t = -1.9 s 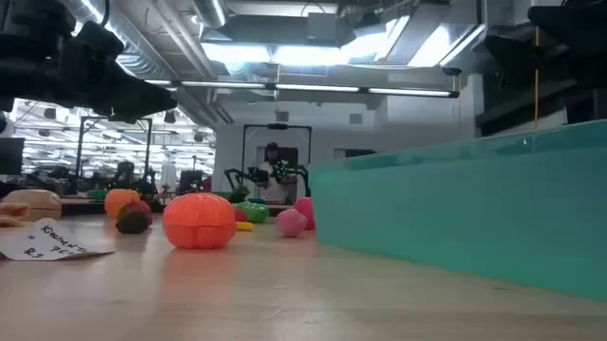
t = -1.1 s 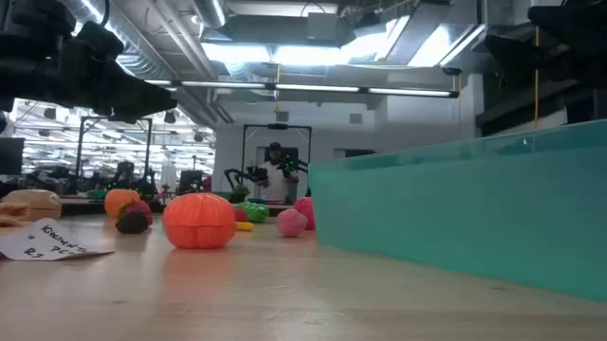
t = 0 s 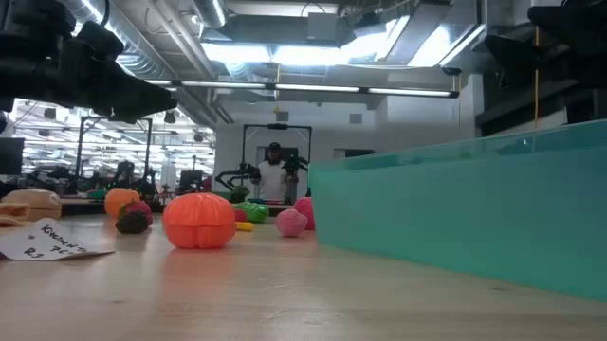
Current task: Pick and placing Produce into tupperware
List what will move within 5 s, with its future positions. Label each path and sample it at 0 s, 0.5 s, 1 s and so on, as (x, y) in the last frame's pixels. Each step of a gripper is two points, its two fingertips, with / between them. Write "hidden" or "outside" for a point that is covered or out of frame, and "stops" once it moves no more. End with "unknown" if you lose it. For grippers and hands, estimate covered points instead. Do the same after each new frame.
robot's left gripper: (177, 106)/(170, 98) (177, 106)/(170, 99) (177, 106)/(170, 98) (177, 106)/(170, 98) (177, 105)/(171, 98) (171, 95)/(156, 85) (175, 115)/(163, 109) (197, 112)/(189, 106) (213, 104)/(209, 99) (201, 101)/(197, 95) (202, 99)/(198, 93)
robot's right gripper: (530, 14)/(485, 40) (530, 14)/(485, 40) (530, 14)/(485, 40) (530, 14)/(485, 40) (530, 17)/(485, 42) (506, 74)/(471, 93) (482, 87)/(456, 101) (447, 93)/(435, 104) (413, 81)/(408, 91) (388, 94)/(388, 101) (382, 86)/(383, 96)

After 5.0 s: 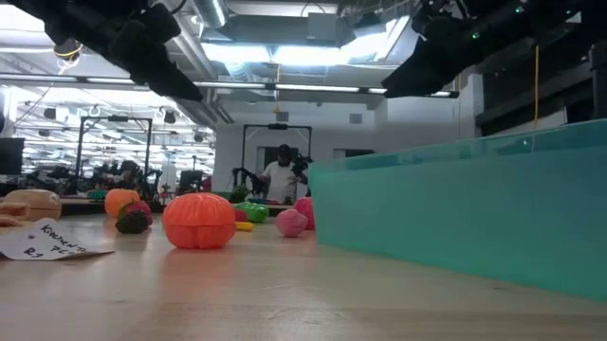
robot's left gripper: (202, 99)/(198, 93) (199, 103)/(195, 97) (193, 111)/(190, 105) stops
robot's right gripper: (382, 86)/(383, 96) (386, 96)/(390, 107) (379, 94)/(384, 106) (355, 114)/(363, 124) (341, 128)/(353, 139) (340, 156)/(353, 165) (342, 183)/(354, 190) (335, 191)/(347, 197) (337, 206)/(349, 211) (337, 206)/(347, 211) (336, 212)/(347, 216)

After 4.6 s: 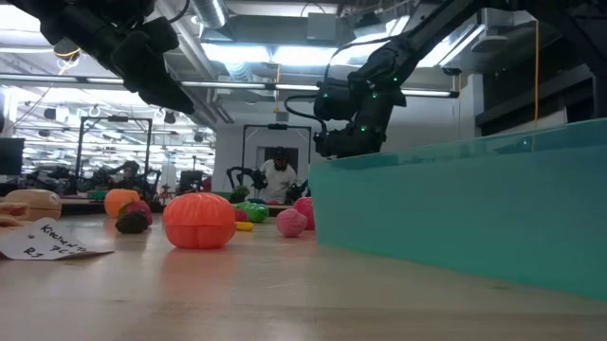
yellow toy lemon: hidden hidden hidden hidden hidden hidden (365, 128) (387, 92) (415, 67) (426, 63) (429, 75)
robot's left gripper: (192, 113)/(191, 107) (192, 113)/(191, 107) (192, 113)/(191, 107) (192, 113)/(191, 107) (192, 113)/(191, 107) (192, 113)/(191, 107) (195, 110)/(194, 104) (207, 77)/(198, 68) (213, 57)/(202, 48) (214, 47)/(201, 36) (214, 48)/(201, 38)
robot's right gripper: (336, 206)/(347, 211) (335, 211)/(346, 215) (340, 225)/(349, 227) (340, 221)/(347, 222) (341, 221)/(348, 223) (342, 177)/(349, 182) (347, 130)/(353, 135) (370, 83)/(369, 94) (408, 49)/(395, 62) (414, 51)/(399, 64) (421, 74)/(400, 90)

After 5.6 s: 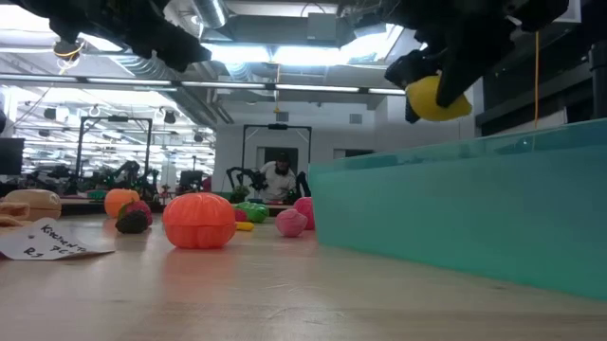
yellow toy lemon: (438, 99) (442, 128) (438, 168) (438, 195) (442, 210) (444, 216) stops
robot's left gripper: (211, 57)/(199, 46) (212, 60)/(200, 49) (211, 61)/(200, 49) (209, 66)/(197, 55) (209, 69)/(199, 58) (208, 70)/(198, 59) (208, 70)/(198, 58) (208, 70)/(198, 58) (208, 71)/(198, 59) (208, 75)/(197, 64) (208, 107)/(205, 102)
robot's right gripper: (442, 108)/(414, 122) (458, 143)/(423, 151) (447, 192)/(414, 192) (439, 219)/(407, 215) (444, 226)/(412, 221) (445, 235)/(412, 228) (447, 225)/(408, 219) (418, 137)/(387, 146) (410, 85)/(382, 102) (381, 64)/(363, 82) (367, 67)/(358, 82)

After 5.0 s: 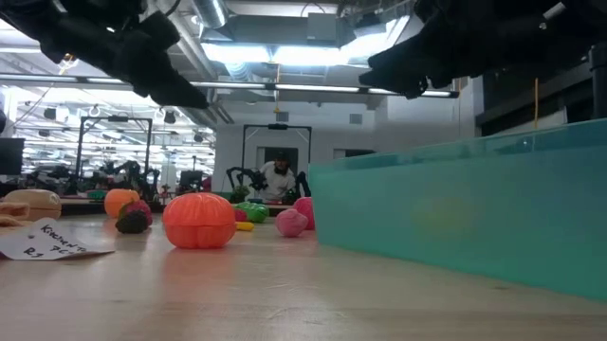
robot's left gripper: (208, 107)/(205, 102) (204, 114)/(206, 110) (209, 136)/(215, 136) (209, 154)/(217, 154) (209, 157)/(216, 157) (207, 158)/(218, 156) (207, 157)/(219, 156) (199, 159)/(212, 157) (206, 168)/(218, 167) (195, 192)/(206, 193) (199, 207)/(211, 209)
robot's right gripper: (367, 67)/(358, 82) (359, 80)/(357, 92) (356, 89)/(357, 100) (356, 91)/(357, 100) (356, 90)/(357, 100) (356, 90)/(357, 100) stops

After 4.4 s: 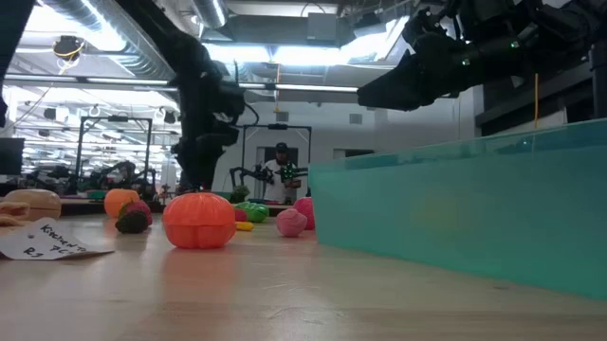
light green toy pear: hidden hidden hidden hidden hidden hidden (219, 113) (202, 66) (200, 47) (241, 38) (321, 36)
robot's left gripper: (195, 188)/(207, 188) (199, 206)/(211, 207) (200, 217)/(211, 220) (199, 221)/(209, 223) (200, 220)/(206, 222) (215, 173)/(221, 174) (229, 125)/(232, 120) (220, 73)/(212, 61) (217, 56)/(202, 44) (268, 58)/(258, 45) (352, 46)/(344, 29)
robot's right gripper: (357, 95)/(357, 103) (357, 95)/(357, 103) (358, 97)/(358, 105) (358, 98)/(358, 105) (358, 98)/(358, 105) (358, 98)/(358, 104) (381, 68)/(382, 79) (425, 41)/(409, 60) (448, 43)/(423, 62) stops

